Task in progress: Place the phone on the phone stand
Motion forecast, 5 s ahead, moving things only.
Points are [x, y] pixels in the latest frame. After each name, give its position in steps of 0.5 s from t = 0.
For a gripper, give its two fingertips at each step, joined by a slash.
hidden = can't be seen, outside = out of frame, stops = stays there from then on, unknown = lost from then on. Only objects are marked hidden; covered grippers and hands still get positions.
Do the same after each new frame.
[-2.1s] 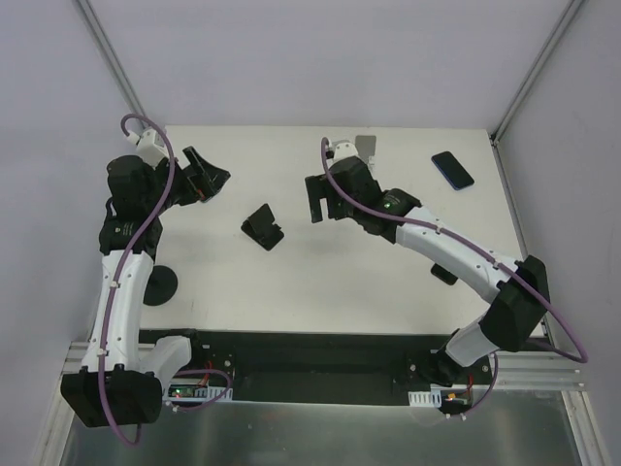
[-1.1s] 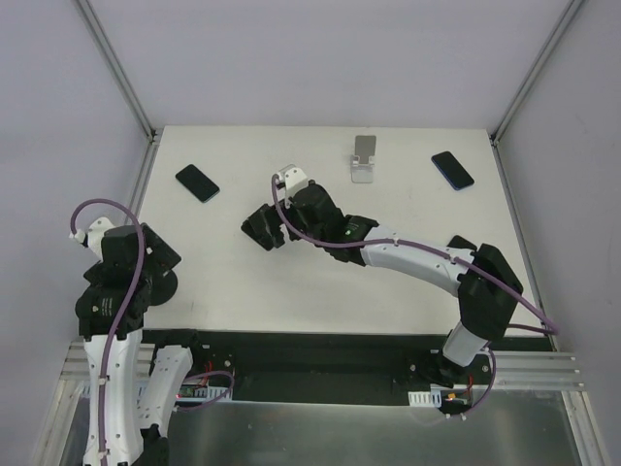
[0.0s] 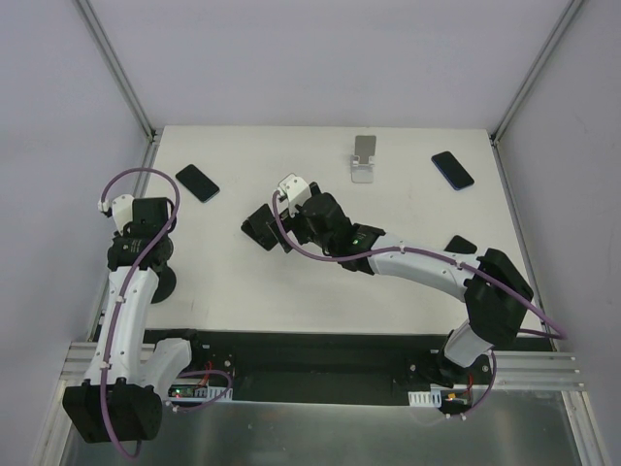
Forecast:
black round-base phone stand: [155, 276] [198, 258] [287, 219] [326, 233] [342, 249] [345, 252] stops
robot's left gripper: [141, 257]/[145, 255] [149, 234]/[156, 230] [261, 188]/[266, 191] [324, 215]/[328, 219] [346, 236]/[350, 241] [332, 225]/[355, 247] [328, 213]/[351, 236] [334, 223]/[356, 243] stops
robot's right gripper: [276, 230]/[302, 207] [281, 230]/[308, 208] [341, 203]/[374, 200] [386, 194]/[421, 198] [385, 249]/[417, 253] [415, 249]/[448, 260] [445, 239]/[472, 260] [442, 243]/[470, 260] [439, 252]/[468, 268] [439, 254]/[465, 269] [442, 255]/[462, 267]

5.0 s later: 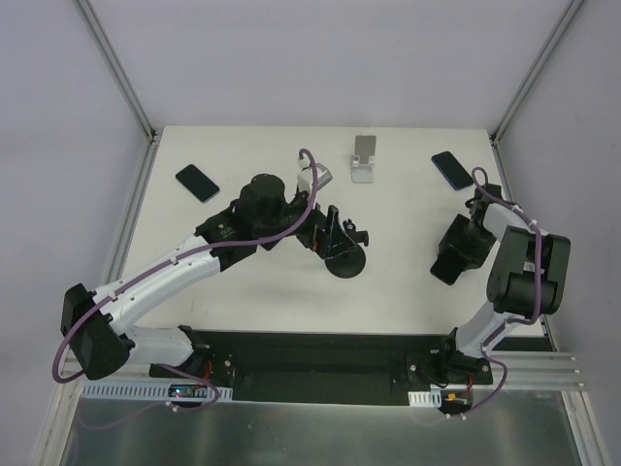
black phone: [453, 259] [433, 251] [418, 240] [404, 229] [380, 227] [358, 227] [351, 228] [342, 228] [328, 215] [328, 222] [335, 231]
robot's left gripper: [335, 225]/[356, 245] [333, 224]/[355, 243] [331, 220]/[353, 240] [331, 220]/[349, 238] [335, 218]/[352, 238] [344, 215]/[354, 222] [347, 220]/[349, 221] [338, 221]/[339, 221] [315, 206]/[316, 207] [321, 217]/[321, 218] [327, 226]/[328, 228]
robot's right gripper: [441, 255]/[461, 267] [419, 248]/[438, 260] [410, 239]/[430, 247] [395, 225]/[419, 224] [367, 238]/[391, 229] [348, 241]/[372, 227] [338, 241]/[361, 227] [347, 246]/[380, 228] [379, 244]/[402, 236] [361, 246]/[374, 239] [365, 239]/[366, 238]

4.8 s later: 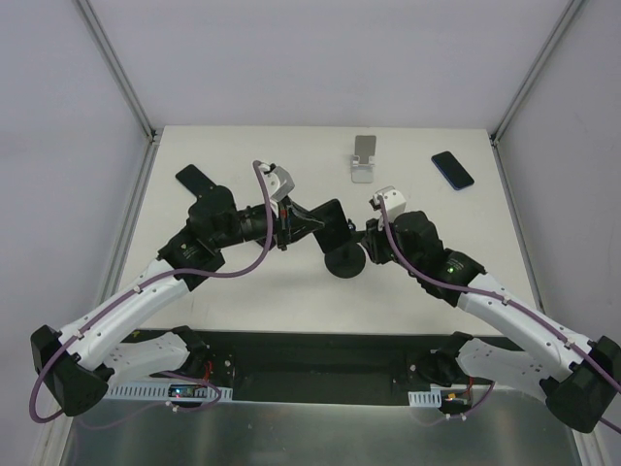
black round-base phone stand: [345, 252] [343, 253] [343, 256] [343, 256] [340, 256] [347, 254] [337, 231] [324, 232] [343, 260] stops
black phone: [331, 226] [341, 239] [365, 256] [364, 249] [358, 247] [351, 247] [337, 225] [329, 222] [347, 251] [350, 255] [349, 256]
robot's left gripper: [324, 221]/[325, 222] [336, 233]/[336, 235] [360, 249]/[360, 250] [362, 237]/[361, 238] [358, 236]/[357, 237] [345, 233]/[346, 234] [342, 213]/[344, 214] [329, 213]/[331, 214] [348, 246]/[349, 248] [340, 229]/[353, 252] [284, 178]/[312, 197]
robot's right gripper: [362, 240]/[368, 237] [365, 238]/[365, 238] [365, 237]/[365, 237] [363, 237]/[363, 237] [359, 237]/[359, 237] [367, 234]/[367, 234] [346, 254]/[348, 254] [376, 254]/[407, 247] [364, 275]/[392, 261] [355, 274]/[385, 257] [336, 260]/[371, 248]

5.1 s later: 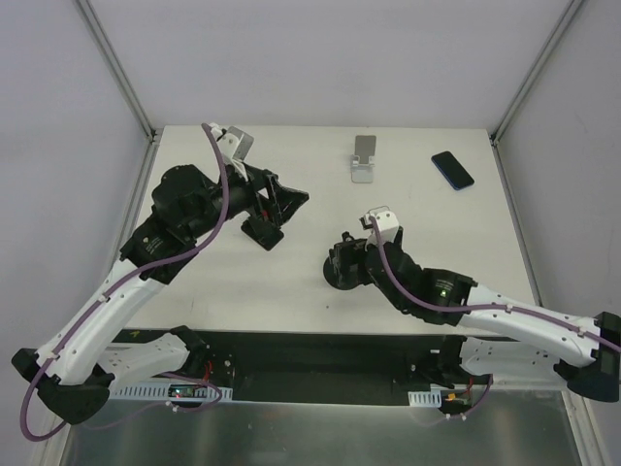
black round-base phone stand: [343, 264] [343, 264] [343, 264] [342, 264] hidden hidden hidden hidden hidden [336, 295] [336, 295]
black phone: [349, 256] hidden hidden hidden hidden hidden hidden hidden hidden hidden [339, 292]
robot's left gripper: [280, 176]/[309, 194] [264, 193]/[295, 208] [254, 196]/[285, 209] [252, 195]/[283, 207] [250, 194]/[282, 206] [248, 194]/[280, 206] [247, 194]/[280, 206] [247, 194]/[280, 206] [248, 194]/[283, 208] [243, 193]/[278, 205] [197, 187]/[230, 175]
robot's right gripper: [335, 259]/[370, 248] [330, 248]/[368, 242] [334, 248]/[364, 243] [337, 249]/[367, 246] [340, 270]/[371, 272] [310, 268]/[340, 275] [306, 275]/[338, 277] [321, 281]/[353, 279] [317, 280]/[357, 273] [326, 251]/[367, 239] [353, 155]/[390, 157]

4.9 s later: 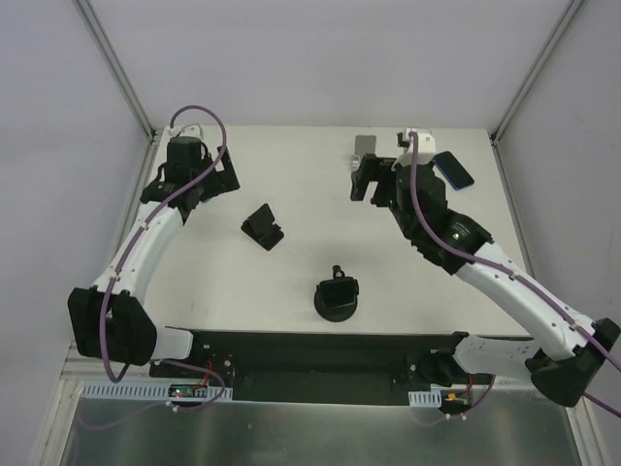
black folding phone stand: [262, 227] [262, 227] [262, 227] [262, 227] [281, 257] [291, 285] [291, 295] stops
robot's left gripper: [203, 188]/[237, 179] [211, 196]/[239, 184] [255, 195]/[274, 200] [262, 206]/[269, 210] [283, 239]/[283, 240] [295, 274]/[295, 275] [294, 286]/[294, 287] [296, 287]/[296, 290] [293, 259]/[298, 291] [300, 246]/[307, 278] [334, 268]/[333, 290]
robot's right gripper: [354, 173]/[393, 174] [364, 145]/[395, 146] [368, 178]/[396, 172] [370, 174]/[399, 164] [371, 175]/[399, 165] [369, 177]/[398, 167] [368, 175]/[396, 164] [366, 175]/[394, 164] [366, 175]/[394, 164] [368, 177]/[396, 166] [370, 176]/[399, 164]

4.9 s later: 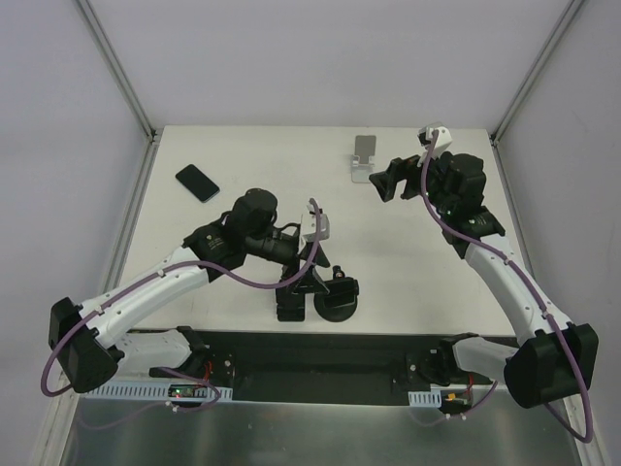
robot's left gripper: [331, 266]/[331, 289] [343, 279]/[342, 290] [350, 278]/[350, 280] [347, 265]/[352, 290] [275, 200]/[305, 216] [182, 200]/[211, 179] [174, 186]/[194, 163] [183, 197]/[201, 176] [186, 200]/[202, 177] [190, 199]/[206, 176] [194, 197]/[214, 176]
robot's right gripper: [370, 176]/[399, 164] [371, 176]/[399, 164] [371, 176]/[400, 164] [370, 177]/[399, 165] [370, 177]/[399, 166] [369, 179]/[397, 168] [367, 181]/[395, 171] [365, 184]/[392, 175] stops

